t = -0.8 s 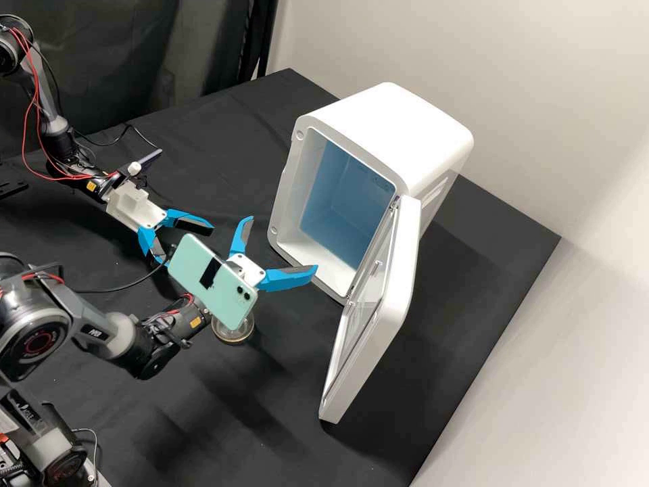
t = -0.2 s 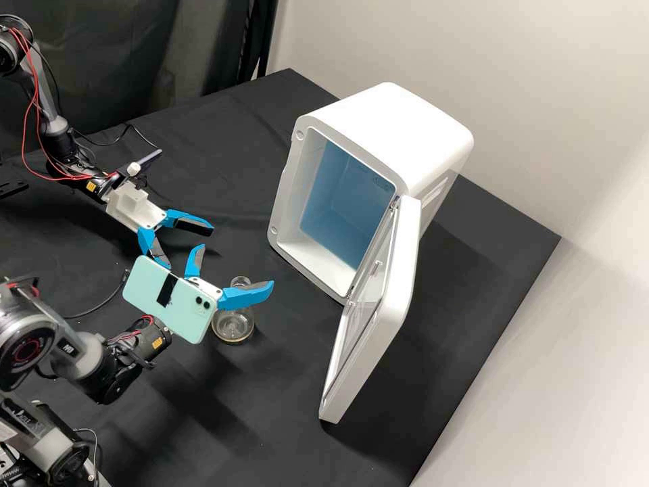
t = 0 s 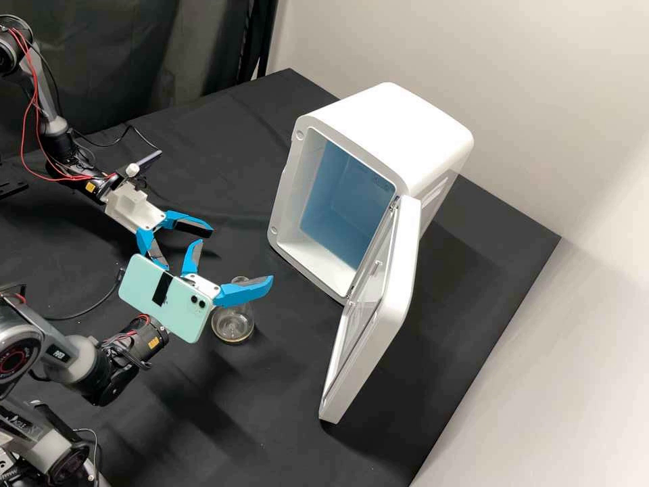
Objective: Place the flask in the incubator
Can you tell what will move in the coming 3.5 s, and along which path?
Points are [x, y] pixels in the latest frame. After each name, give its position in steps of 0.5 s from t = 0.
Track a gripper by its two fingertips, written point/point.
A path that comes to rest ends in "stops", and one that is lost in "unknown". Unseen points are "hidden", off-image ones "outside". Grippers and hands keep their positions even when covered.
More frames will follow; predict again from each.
robot's left gripper: [161, 263]/[204, 227] [160, 263]/[204, 226] [163, 256]/[206, 219] [182, 226]/[213, 188] [174, 190]/[206, 150] [166, 212]/[205, 173] [163, 218]/[204, 179] [164, 220]/[204, 181]
robot's right gripper: [233, 283] [224, 311] [233, 326] [232, 327] [228, 324] [229, 325] [226, 320] [224, 318]

